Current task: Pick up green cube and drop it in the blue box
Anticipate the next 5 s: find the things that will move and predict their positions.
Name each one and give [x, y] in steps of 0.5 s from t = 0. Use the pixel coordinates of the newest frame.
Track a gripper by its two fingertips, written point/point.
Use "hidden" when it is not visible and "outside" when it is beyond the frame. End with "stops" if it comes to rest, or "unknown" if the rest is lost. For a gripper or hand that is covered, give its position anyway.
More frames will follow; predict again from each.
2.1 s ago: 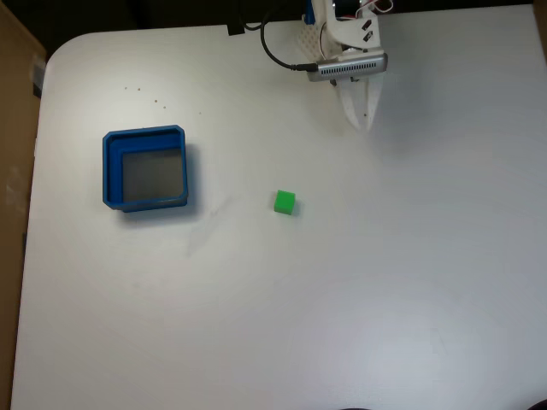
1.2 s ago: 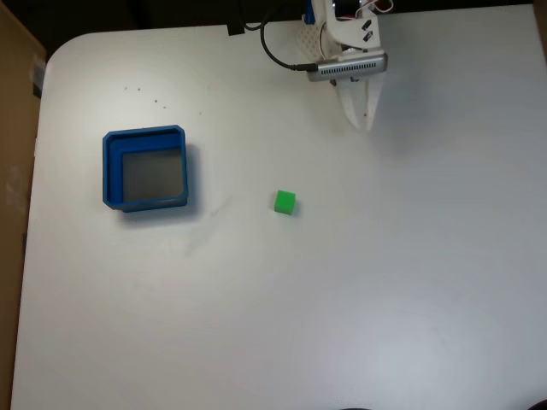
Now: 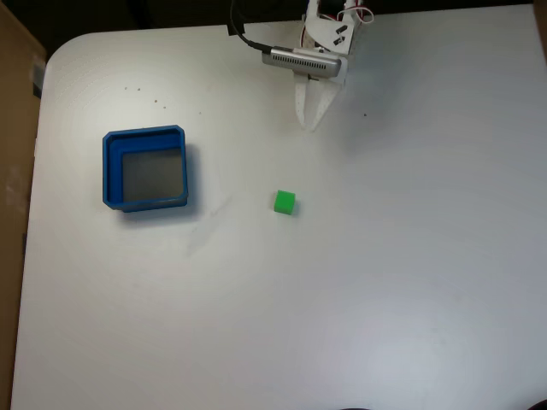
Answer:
gripper: [307, 130]/[305, 130] [307, 131]/[304, 131] [306, 130]/[303, 130] [298, 149]/[296, 148] [294, 170]/[292, 170] [286, 189]/[284, 189] [286, 196]/[273, 195] [298, 199]/[273, 199] [299, 205]/[274, 204] [301, 215]/[277, 215] [302, 215]/[278, 216]

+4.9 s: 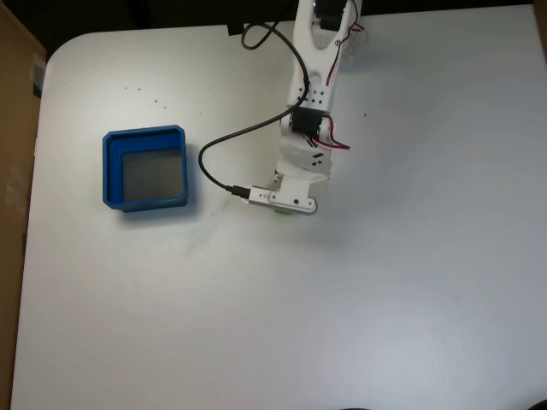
green cube: [285, 202] [287, 203] [289, 203] [291, 204] [285, 201] [275, 190] [269, 158] [232, 140] [185, 119] [147, 139] [132, 157]
gripper: [302, 215]/[278, 216] [302, 215]/[283, 215] [302, 215]/[287, 215] [302, 215]/[291, 215] [294, 214]/[283, 213] [285, 201]/[274, 200] [286, 167]/[273, 165] [228, 146]/[216, 141] [186, 125]/[176, 118] [146, 154]/[137, 146] [133, 173]/[124, 166]

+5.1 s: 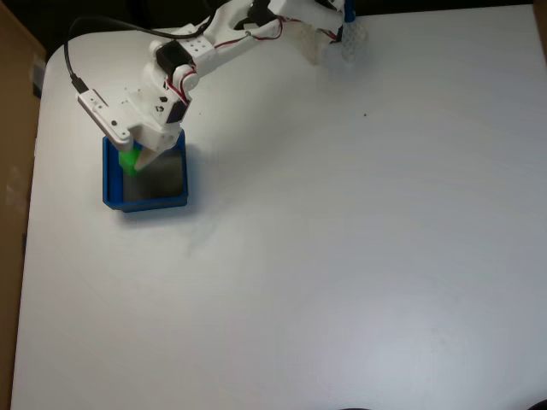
green cube: [131, 160] [133, 163] [137, 181] [139, 192] stops
gripper: [133, 175]/[123, 167] [135, 178]/[126, 171] [135, 178]/[118, 165] [135, 169]/[117, 155] [176, 130]/[157, 116] [207, 96]/[199, 89] [247, 80]/[244, 78] [282, 97]/[279, 96] [302, 129]/[299, 128] [351, 132]/[348, 132] [363, 130]/[360, 131]

